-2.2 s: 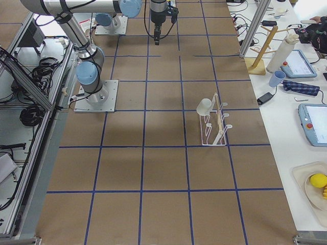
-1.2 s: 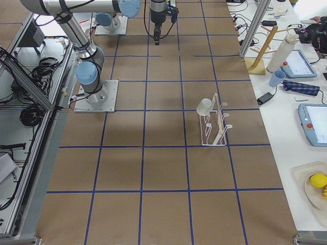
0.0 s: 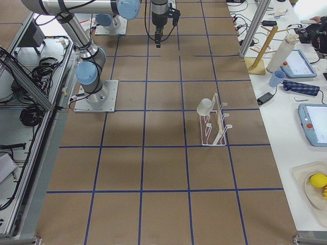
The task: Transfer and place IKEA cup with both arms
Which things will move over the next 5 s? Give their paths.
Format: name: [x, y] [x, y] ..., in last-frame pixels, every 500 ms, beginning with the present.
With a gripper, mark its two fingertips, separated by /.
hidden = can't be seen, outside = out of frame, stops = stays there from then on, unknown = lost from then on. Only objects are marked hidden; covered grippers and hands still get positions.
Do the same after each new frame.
robot's right gripper: [161, 36]/[158, 47] [165, 45]/[164, 56] [177, 59]/[177, 71] [190, 76]/[192, 88] [197, 89]/[200, 102] [201, 94]/[203, 107] [203, 96]/[206, 109] [203, 97]/[206, 110] stops

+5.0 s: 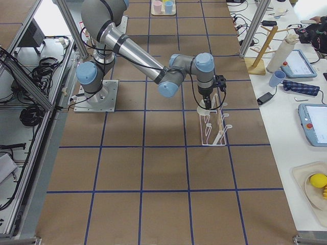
white cup: [204, 107] [204, 106] [204, 105] [205, 103] [203, 99] [196, 78] [190, 60] hidden hidden hidden hidden
robot's left gripper: outside outside outside outside outside outside outside [171, 2]/outside [176, 2]/outside outside outside
robot's right gripper: [205, 98]/[208, 109] [205, 100]/[207, 109] [206, 99]/[208, 108] [206, 96]/[208, 105] [203, 90]/[206, 99] [196, 73]/[200, 82] [187, 37]/[189, 46] [178, 9]/[178, 19] outside/[177, 4] outside/[181, 2] outside/[181, 2]

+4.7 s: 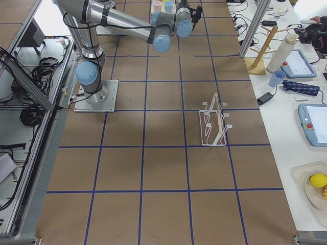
robot's right gripper: outside/[181, 3] outside/[180, 1] outside outside outside outside/[178, 2] outside/[183, 5] [195, 1]/[188, 16] [187, 19]/[180, 33] [174, 31]/[167, 43] [168, 37]/[165, 46]

